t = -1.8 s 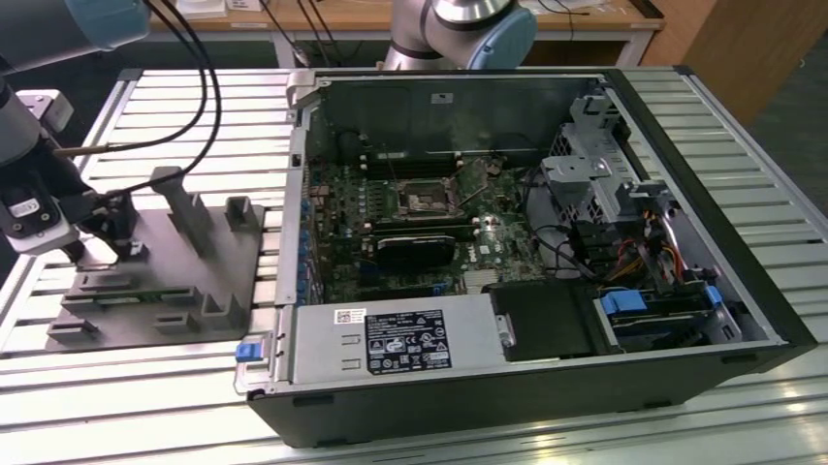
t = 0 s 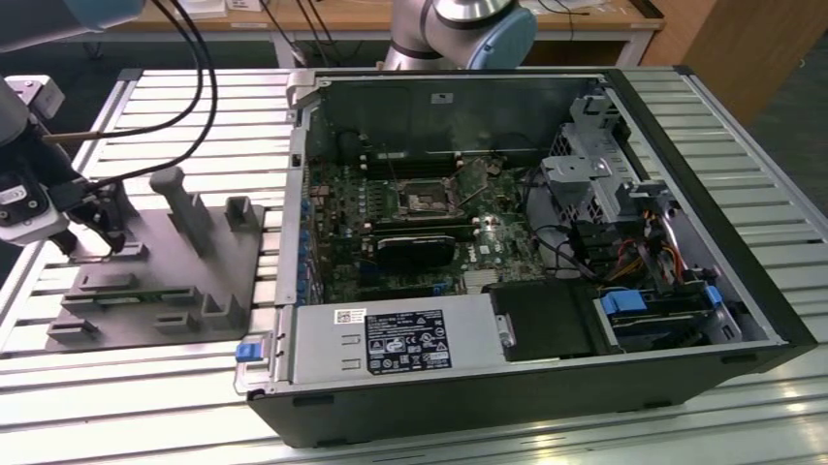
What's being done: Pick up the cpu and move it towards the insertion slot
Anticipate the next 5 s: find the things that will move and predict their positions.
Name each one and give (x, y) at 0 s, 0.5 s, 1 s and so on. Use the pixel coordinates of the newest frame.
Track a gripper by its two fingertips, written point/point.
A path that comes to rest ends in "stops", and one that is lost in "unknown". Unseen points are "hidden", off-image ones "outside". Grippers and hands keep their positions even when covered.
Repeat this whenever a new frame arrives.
silver square CPU: (92, 244) (89, 242) (87, 239) (85, 237) (82, 235) (79, 232) (75, 228) (71, 225) (69, 222) (66, 218) (60, 213)
gripper: (128, 257)/(89, 259) (127, 255)/(87, 258) (125, 254)/(86, 257) (122, 251)/(82, 253) (120, 248)/(79, 250) (117, 245)/(77, 248) (114, 241)/(73, 244) (112, 239)/(70, 242) (110, 237)/(68, 239) (107, 234)/(65, 237) (102, 228)/(59, 231)

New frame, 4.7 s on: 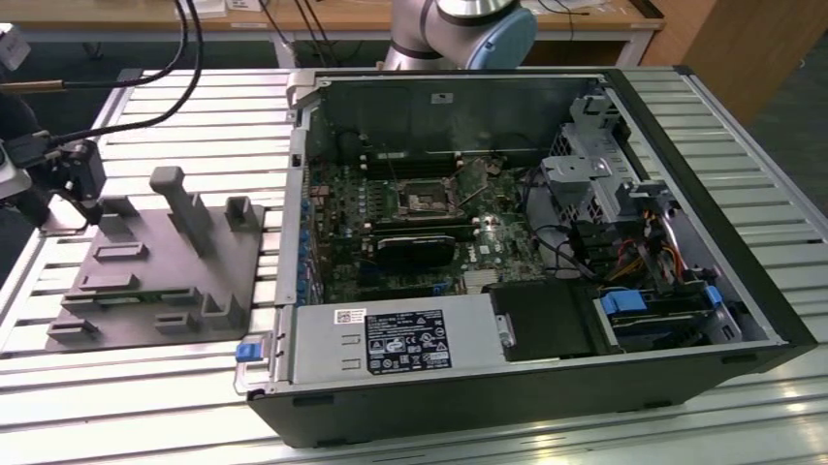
silver square CPU: (65, 217) (58, 210) (51, 203) (45, 197) (40, 192) (35, 186) (29, 180) (23, 173) (16, 164) (9, 155) (3, 146)
gripper: (105, 232)/(63, 234) (99, 225)/(56, 228) (93, 218)/(48, 221) (88, 212)/(42, 215) (83, 207)/(36, 209) (78, 201)/(30, 203) (74, 197)/(27, 200) (71, 193)/(23, 196) (66, 186)/(16, 189) (59, 177)/(8, 180) (50, 168)/outside

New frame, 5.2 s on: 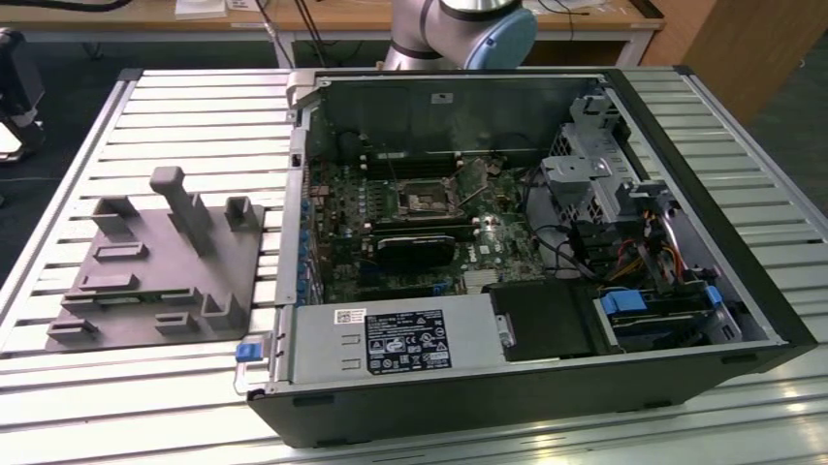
silver square CPU: (0, 142) (0, 134) (1, 129) (4, 125) (21, 124) (35, 124) (45, 124) (53, 124) (61, 123) (68, 123) (73, 123)
gripper: (47, 164)/outside (37, 153)/outside (40, 150)/outside (52, 149)/outside (73, 148)/(20, 151) (86, 148)/(33, 150) (94, 147)/(41, 150) (102, 147)/(50, 149) (109, 146)/(57, 149) (115, 146)/(62, 148) (120, 146)/(68, 148)

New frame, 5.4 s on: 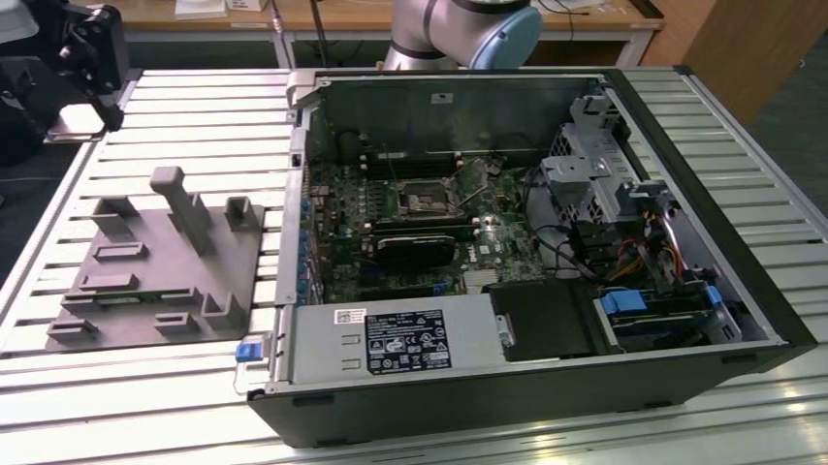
silver square CPU: (78, 123) (83, 122) (89, 121) (95, 121) (100, 121) (106, 121) (113, 120) (120, 120) (126, 119) (132, 119) (137, 118)
gripper: (124, 146)/(72, 148) (129, 145)/(77, 148) (134, 145)/(82, 147) (140, 145)/(88, 147) (145, 145)/(93, 147) (150, 144)/(98, 146) (155, 144)/(103, 146) (162, 143)/(111, 145) (168, 143)/(117, 145) (173, 142)/(123, 144) (179, 142)/(128, 144)

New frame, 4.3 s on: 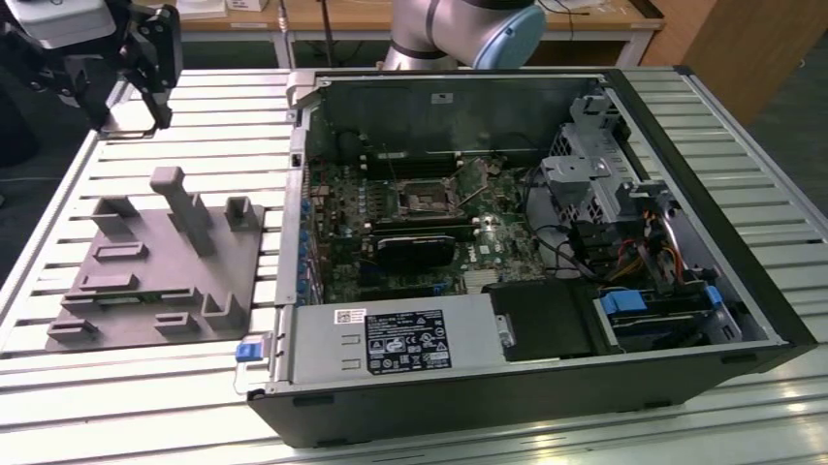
silver square CPU: (129, 119) (135, 118) (140, 118) (145, 117) (150, 117) (155, 116) (160, 115) (164, 114) (168, 113) (172, 112) (175, 111)
gripper: (171, 143)/(121, 145) (177, 142)/(126, 144) (181, 142)/(131, 144) (186, 141)/(135, 143) (190, 141)/(139, 143) (194, 140)/(144, 142) (199, 139)/(149, 141) (203, 137)/(153, 139) (207, 136)/(157, 138) (210, 135)/(161, 137) (213, 134)/(164, 135)

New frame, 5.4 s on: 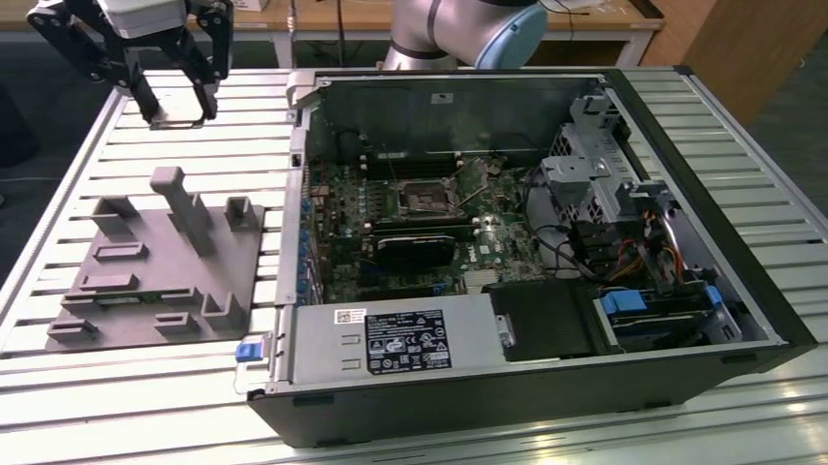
silver square CPU: (179, 110) (182, 109) (185, 107) (188, 106) (192, 105) (196, 104) (201, 103) (205, 103) (208, 102) (212, 101) (215, 100)
gripper: (216, 133)/(167, 135) (219, 132)/(170, 134) (222, 131)/(173, 133) (224, 130)/(176, 132) (228, 129)/(180, 131) (232, 127)/(184, 129) (236, 125)/(188, 127) (240, 124)/(193, 126) (243, 123)/(196, 125) stops

